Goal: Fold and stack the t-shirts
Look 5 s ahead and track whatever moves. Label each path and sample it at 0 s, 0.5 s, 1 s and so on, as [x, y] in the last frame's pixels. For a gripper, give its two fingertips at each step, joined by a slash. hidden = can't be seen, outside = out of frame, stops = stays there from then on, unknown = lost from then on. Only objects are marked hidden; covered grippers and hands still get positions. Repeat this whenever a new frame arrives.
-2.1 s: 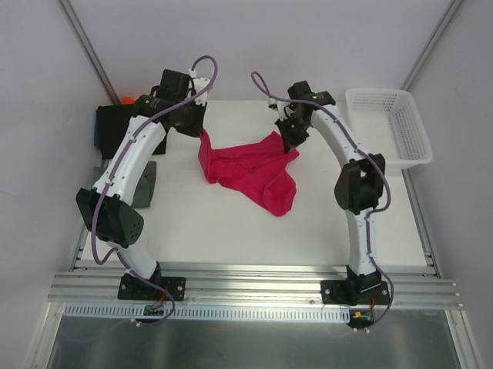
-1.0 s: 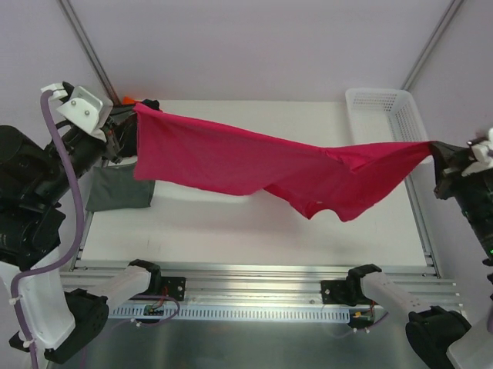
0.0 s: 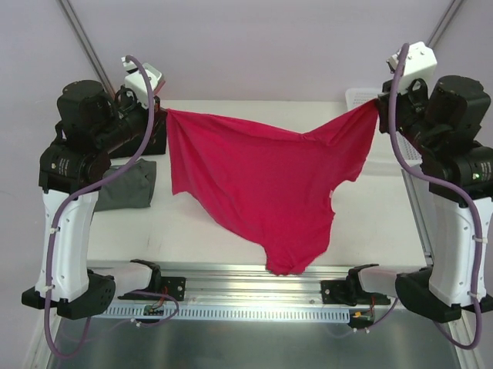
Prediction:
magenta t-shirt: [273, 181] [285, 175] [270, 181] [287, 196] [286, 195] [282, 177] [272, 163] [269, 167] stops
robot's left gripper: [167, 111]/[167, 111] [168, 131]/[169, 132] [144, 133]/[145, 134] [129, 123]/[130, 124] [175, 118]/[176, 118] [194, 111]/[194, 112] [190, 105]/[191, 105] [183, 112]/[183, 113] [184, 102]/[185, 102] [187, 95]/[188, 96] [190, 105]/[191, 105]
robot's right gripper: [378, 99]/[378, 99] [381, 119]/[381, 119] [442, 143]/[442, 143] [491, 148]/[491, 148] [422, 116]/[422, 116] [384, 92]/[384, 92] [351, 93]/[351, 93] [340, 110]/[340, 110] [344, 106]/[344, 106] [346, 98]/[346, 98] [341, 106]/[341, 106]

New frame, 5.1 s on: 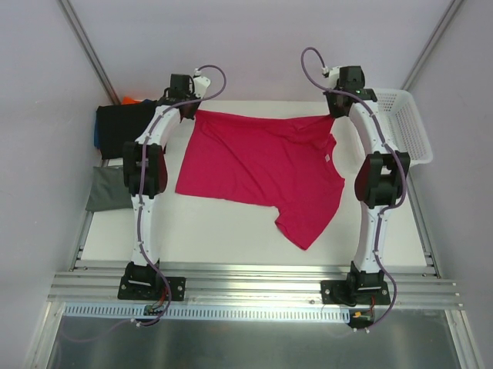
magenta t-shirt: [267, 168] [267, 164] [267, 160] [262, 157] [253, 152] [245, 146] [249, 145] [273, 126] [292, 112] [286, 136] [275, 153]
robot's left gripper: [190, 111]/[191, 111] [188, 103]/[189, 103] [187, 101]/[187, 101] [186, 104]/[187, 104] [183, 107]/[184, 108] [171, 79]/[172, 79] [174, 93]/[174, 93] [181, 60]/[182, 60] [139, 44]/[140, 45] [144, 54]/[146, 55] [179, 80]/[180, 80]
robot's right gripper: [334, 114]/[334, 114] [332, 87]/[332, 87] [331, 80]/[331, 80] [315, 73]/[315, 73] [315, 78]/[315, 78] [317, 80]/[317, 80] [321, 79]/[321, 79] [379, 41]/[379, 41] [477, 56]/[477, 56] [485, 56]/[485, 56] [361, 58]/[361, 58]

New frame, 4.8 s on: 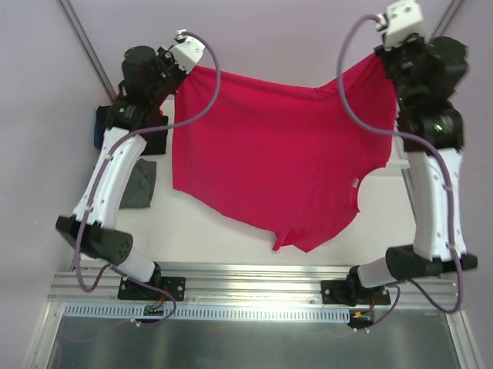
magenta t-shirt: [282, 152] [262, 155] [258, 158] [257, 162] [257, 159] [259, 151] [268, 148] [313, 176] [309, 189] [273, 175] [265, 167]
robot's left gripper: [174, 63]/[175, 64] [184, 97]/[184, 98] [187, 110]/[188, 110] [183, 113]/[183, 114] [186, 98]/[186, 99] [185, 98]/[185, 98] [193, 97]/[194, 98] [183, 125]/[184, 126] [196, 118]/[197, 118] [192, 119]/[192, 120] [194, 115]/[195, 115]
robot's right gripper: [397, 38]/[397, 38] [335, 83]/[335, 83] [317, 103]/[317, 103] [314, 126]/[314, 126] [320, 107]/[320, 107] [322, 106]/[322, 106] [377, 82]/[377, 82] [476, 137]/[476, 137] [424, 64]/[424, 64] [344, 99]/[344, 99] [333, 103]/[333, 103]

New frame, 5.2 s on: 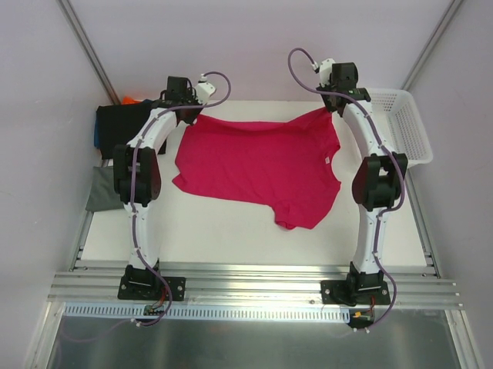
robot's left gripper: [194, 116]/[195, 116] [184, 115]/[185, 115] [187, 102]/[188, 103] [191, 106]/[191, 106] [189, 121]/[190, 121] [187, 131]/[187, 131] [186, 119]/[186, 120] [186, 104]/[187, 105] [173, 92]/[194, 102] [177, 105]/[194, 101] [198, 112]/[210, 105]
robot's right gripper: [332, 104]/[332, 104] [322, 119]/[322, 119] [322, 129]/[322, 129] [329, 125]/[329, 125] [327, 127]/[327, 127] [328, 127]/[328, 127] [326, 126]/[326, 126] [325, 127]/[325, 127] [324, 127]/[324, 127] [322, 130]/[322, 130] [316, 129]/[316, 129]

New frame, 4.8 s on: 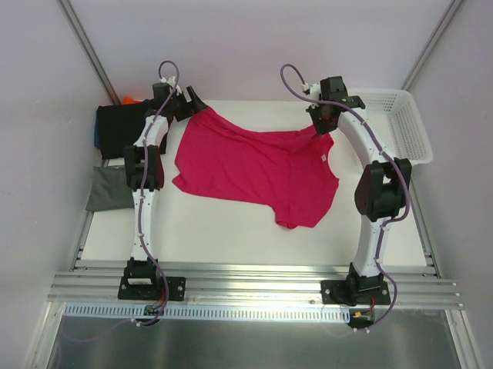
robot's left gripper: [193, 113]/[207, 106] [198, 107]/[204, 103] [196, 104]/[200, 102] [198, 104]/[202, 102] [201, 110]/[202, 109] [201, 110]/[201, 110] [194, 86]/[195, 86] [189, 111]/[192, 111] [185, 91]/[195, 89] [192, 124]/[200, 119] [182, 125]/[189, 121]
robot's right gripper: [319, 133]/[319, 133] [307, 127]/[307, 127] [305, 127]/[305, 127] [305, 127]/[305, 127] [303, 125]/[303, 125] [303, 126]/[303, 126] [304, 130]/[304, 130] [308, 134]/[308, 134] [307, 147]/[307, 147] stops

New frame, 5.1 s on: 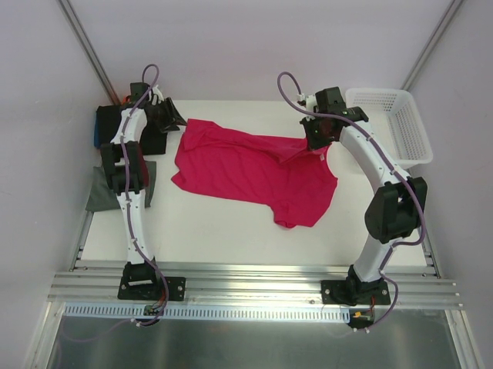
robot's left gripper: [180, 128]/[187, 124] [181, 129]/[186, 126] [181, 129]/[186, 126] [183, 134]/[187, 131] [184, 133]/[186, 132] [183, 130]/[184, 129] [179, 110]/[180, 110] [182, 117]/[183, 116] [186, 131]/[188, 130] [182, 124]/[185, 122] [182, 125]/[185, 123]

